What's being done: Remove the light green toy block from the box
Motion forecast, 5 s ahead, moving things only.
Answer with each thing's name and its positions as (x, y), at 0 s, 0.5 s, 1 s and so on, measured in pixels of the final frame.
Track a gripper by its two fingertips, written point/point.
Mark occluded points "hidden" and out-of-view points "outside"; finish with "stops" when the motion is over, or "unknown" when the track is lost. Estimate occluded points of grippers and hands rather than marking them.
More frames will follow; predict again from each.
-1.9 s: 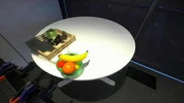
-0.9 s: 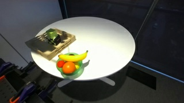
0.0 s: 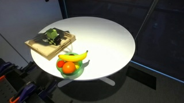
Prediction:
gripper: (47, 1)/outside (51, 8)/(41, 7) (53, 16)/(43, 14) (53, 20)/(44, 18) (53, 20)/(44, 18) (53, 23)/(45, 21) (55, 26)/(47, 24) (55, 30)/(47, 28) (55, 32)/(47, 29) (54, 34)/(49, 32) (54, 32)/(49, 31)

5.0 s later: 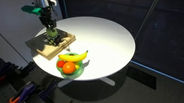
light green toy block: (52, 32) (53, 31) (59, 33) (64, 36) (69, 39) (75, 42) (76, 43) (77, 44) stops
gripper: (54, 32)/(49, 31) (55, 31)/(51, 29) (60, 33)/(56, 31) (66, 36)/(62, 34) (71, 41)/(67, 39) (77, 42)/(73, 40) (79, 42)/(75, 40) (80, 42)/(76, 40) (81, 42)/(74, 39) (78, 37)/(70, 35) (71, 32)/(62, 30)

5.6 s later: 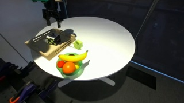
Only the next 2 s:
gripper: (59, 28)/(50, 26) (53, 23)/(43, 22) (49, 17)/(39, 15) (46, 10)/(37, 8) (42, 8)/(32, 5)

